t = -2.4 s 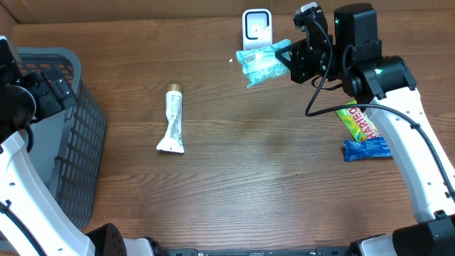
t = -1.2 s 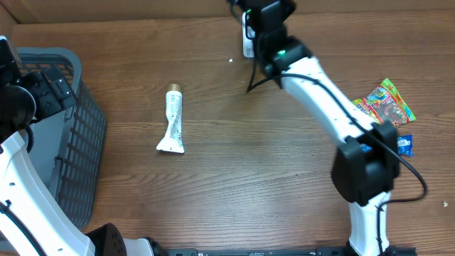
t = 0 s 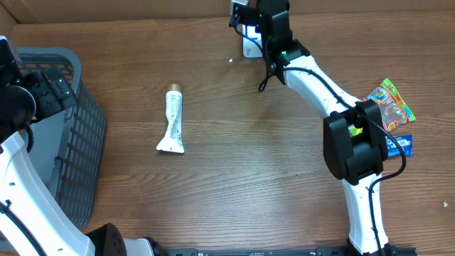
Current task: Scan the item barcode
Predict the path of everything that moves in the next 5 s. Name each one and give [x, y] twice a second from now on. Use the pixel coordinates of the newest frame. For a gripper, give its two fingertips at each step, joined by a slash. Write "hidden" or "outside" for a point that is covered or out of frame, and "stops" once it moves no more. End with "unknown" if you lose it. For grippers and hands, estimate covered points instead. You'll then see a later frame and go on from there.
light teal wipes packet: hidden [264, 3] [262, 7] [260, 8] [263, 9] [266, 12] [264, 9] [262, 5] [271, 10] [319, 45] [367, 80]
robot's right gripper: outside [264, 2]/[264, 1] [261, 9]/[261, 8] [259, 0]/outside [262, 6]/[262, 6] [264, 11]/[264, 11] [257, 19]/[257, 19] [257, 18]/[257, 18] outside [282, 42]/[282, 42] [384, 74]/[385, 74]

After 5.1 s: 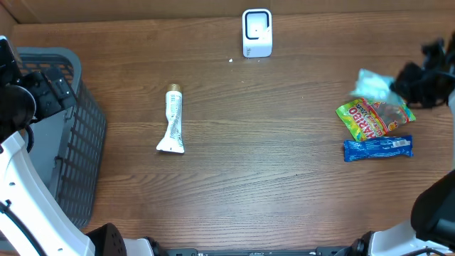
light teal wipes packet: [377, 87] [378, 110] [379, 133] stops
white tube with gold cap: [172, 119] [172, 119] [172, 119] [172, 119] [172, 119] [188, 113] [210, 99] [233, 85] [250, 86] [263, 96] [263, 97]
robot's right gripper: [392, 88]/[392, 89] [382, 92]/[403, 111] [306, 49]/[325, 58] [192, 65]/[215, 66] [163, 117]/[191, 110] [191, 124]/[197, 122] [233, 113]/[236, 112] [244, 103]/[245, 103] [257, 88]/[259, 88] [263, 107]/[270, 106] [260, 90]/[264, 89]

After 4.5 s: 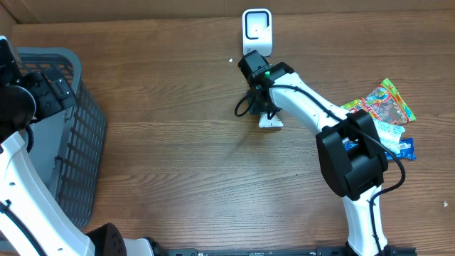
white tube with gold cap: [263, 96] [263, 97] [263, 97] [256, 100] [253, 101] [254, 103] [256, 104] [264, 94] [266, 70] [268, 45] [270, 33]
robot's right gripper: [263, 107]/[270, 106] [260, 90]/[264, 89] [265, 88]/[265, 88] [261, 85]/[261, 85] [249, 91]/[270, 90] [247, 102]/[256, 102] [251, 103]/[252, 103] [260, 82]/[261, 82] [265, 55]/[266, 55] [263, 40]/[264, 40] [265, 6]/[267, 5]

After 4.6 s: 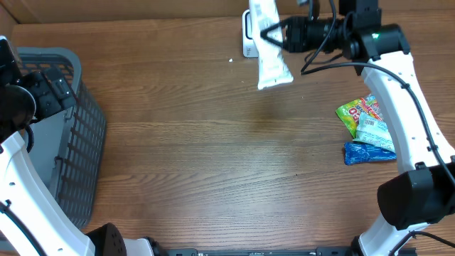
light teal wipes packet: [379, 133] [379, 133] [379, 133] [379, 133] [379, 133] [379, 133] [379, 133] [379, 133] [379, 134] [357, 142] [357, 142]
white tube with gold cap: [269, 41] [271, 31] [273, 21] [274, 18] [274, 21] [304, 37] [335, 53] [365, 70] [375, 106] [373, 110] [373, 110]
robot's right gripper: [264, 32]/[265, 31] [261, 5]/[264, 4] [269, 9]/[271, 8] [270, 25]/[271, 23] [274, 23]/[275, 22] [279, 17]/[280, 15] [273, 32]/[274, 31] [371, 62]/[374, 63] [382, 96]/[387, 105] [366, 74]/[380, 91] [366, 92]/[399, 114]

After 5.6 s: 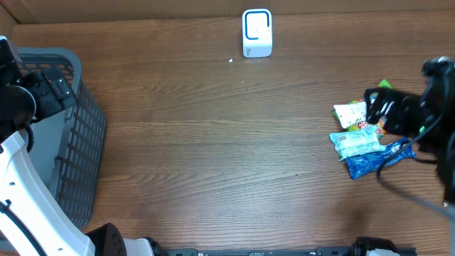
robot's left gripper: [15, 113]/[65, 88] [15, 113]/[65, 88] [15, 113]/[65, 88] [15, 113]/[65, 88] [15, 113]/[65, 88] [15, 113]/[65, 88] [0, 130]/[58, 101] [33, 216]/[92, 185] [49, 186]/[108, 167] [100, 153]/[149, 152] [118, 147]/[161, 147]
robot's right gripper: [367, 93]/[409, 101] [350, 128]/[392, 125] [335, 142]/[373, 135] [332, 146]/[370, 140] stops

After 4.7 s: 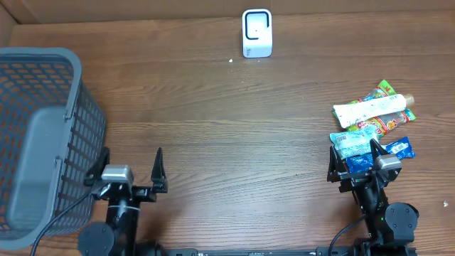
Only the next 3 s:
robot's left gripper: [111, 150]/[156, 149] [121, 149]/[162, 147] [127, 153]/[165, 151] stops

